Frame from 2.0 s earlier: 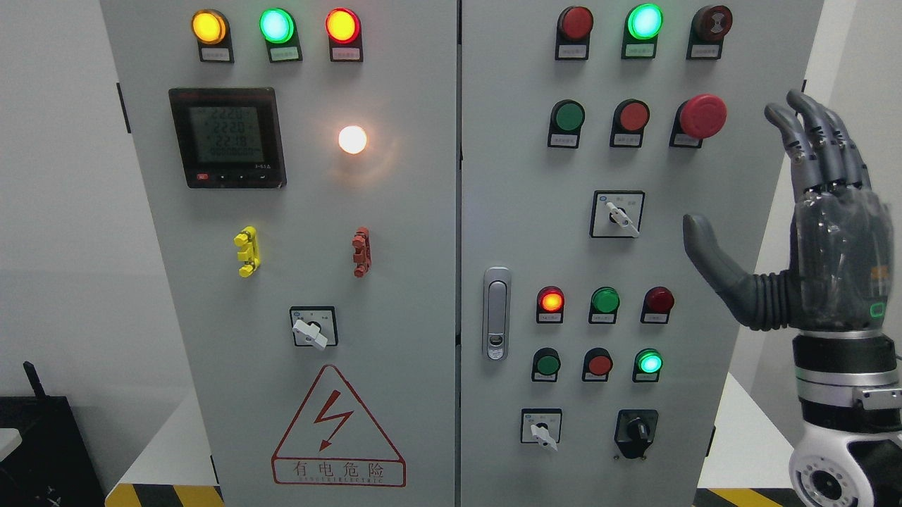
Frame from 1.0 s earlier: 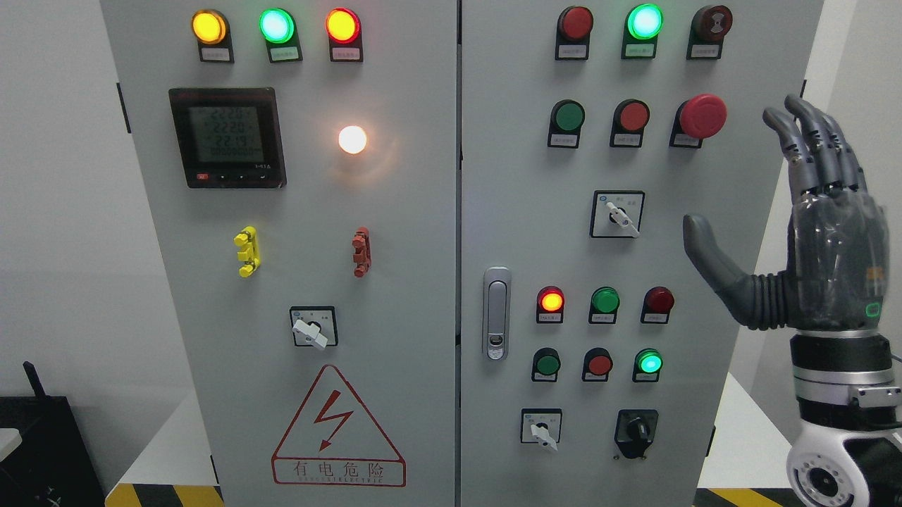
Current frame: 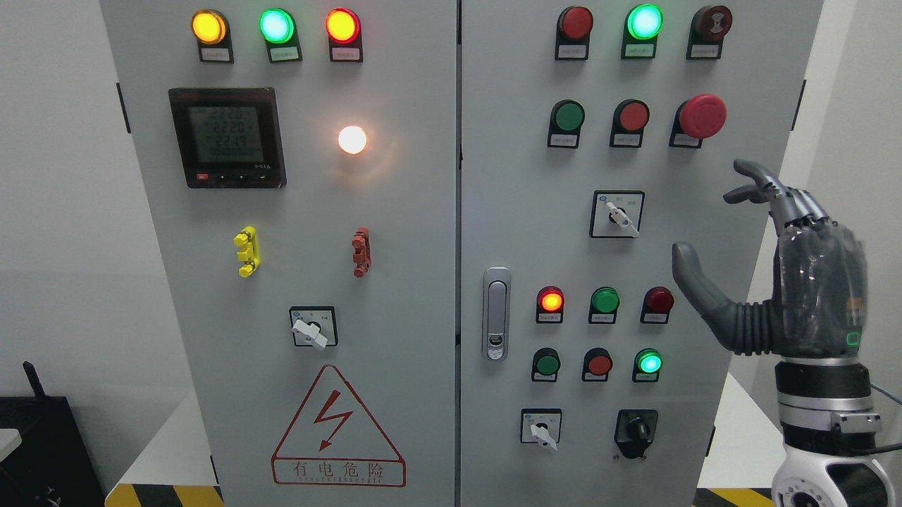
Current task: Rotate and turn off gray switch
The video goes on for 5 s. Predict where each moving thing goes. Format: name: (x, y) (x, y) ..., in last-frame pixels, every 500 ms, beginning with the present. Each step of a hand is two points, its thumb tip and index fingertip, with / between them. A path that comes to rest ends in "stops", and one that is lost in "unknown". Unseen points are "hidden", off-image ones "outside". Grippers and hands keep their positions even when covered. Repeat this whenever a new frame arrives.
gray five-fingered robot hand: (681, 245)/(736, 165) (660, 259)/(700, 210) (648, 259)/(688, 225) (638, 251)/(678, 225) (628, 245)/(668, 224) (617, 240)/(658, 224) (607, 235)/(648, 224) (606, 231)/(644, 224) (603, 227)/(640, 226) (603, 222)/(638, 224) (606, 219)/(637, 223)

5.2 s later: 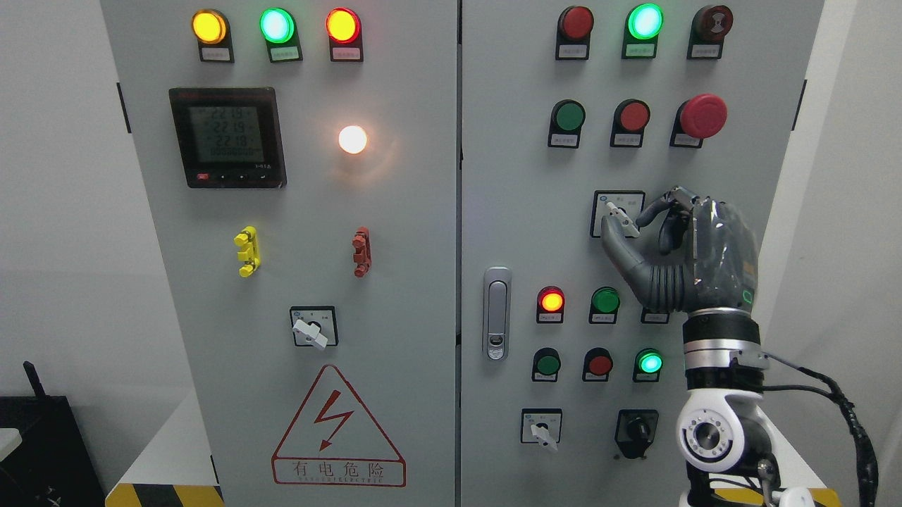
gray five-fingered robot hand: (607, 218)/(637, 223) (602, 218)/(632, 222) (596, 217)/(627, 221) (595, 216)/(625, 221) (595, 214)/(623, 221) (595, 213)/(622, 221) (595, 212)/(620, 221) (595, 211)/(619, 221) (598, 210)/(623, 227) (602, 207)/(627, 233) (603, 206)/(629, 234)

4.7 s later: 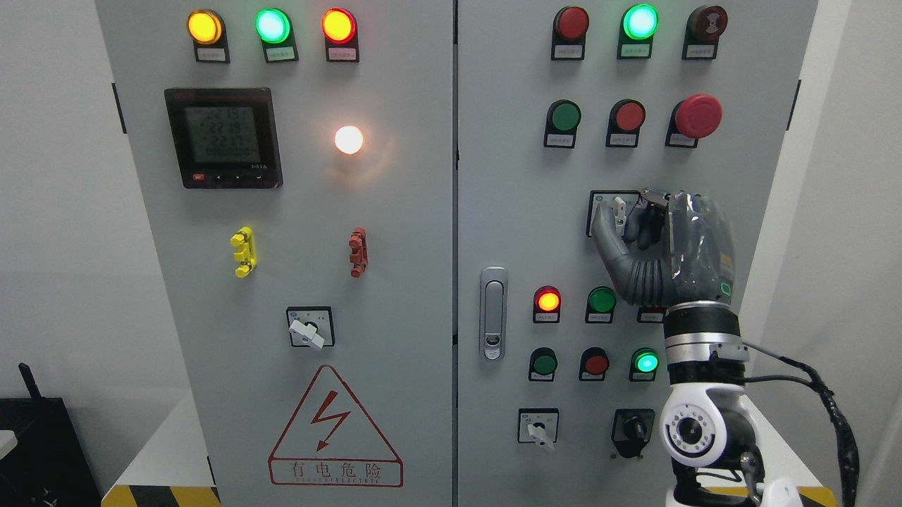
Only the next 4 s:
gray five-fingered robot hand: (603, 206)/(629, 234) (603, 206)/(629, 234) (596, 206)/(627, 234) (595, 209)/(627, 234) (601, 210)/(634, 233) (612, 210)/(646, 232) (629, 231)/(658, 229) (650, 264)/(678, 218) (673, 298)/(710, 212)

